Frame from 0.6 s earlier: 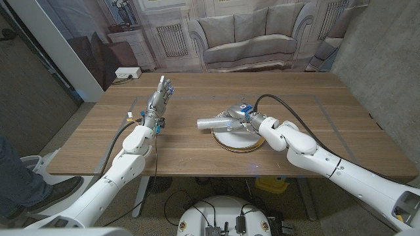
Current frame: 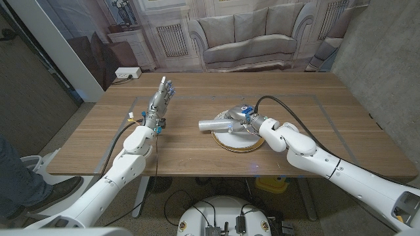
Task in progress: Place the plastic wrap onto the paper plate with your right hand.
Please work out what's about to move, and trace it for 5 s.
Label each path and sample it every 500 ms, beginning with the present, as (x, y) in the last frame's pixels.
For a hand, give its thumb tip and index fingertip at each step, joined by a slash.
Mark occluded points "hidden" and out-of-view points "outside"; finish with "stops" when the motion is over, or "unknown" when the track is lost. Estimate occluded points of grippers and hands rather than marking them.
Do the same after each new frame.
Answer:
right robot hand: (229, 130)/(224, 118) (230, 131)/(226, 119) (231, 132)/(227, 119) (230, 132)/(227, 120) (228, 132)/(227, 119) (228, 132)/(226, 119) (229, 132)/(226, 119) (229, 132)/(225, 119) (229, 132)/(225, 117) (228, 130)/(224, 114) (226, 127)/(223, 109)

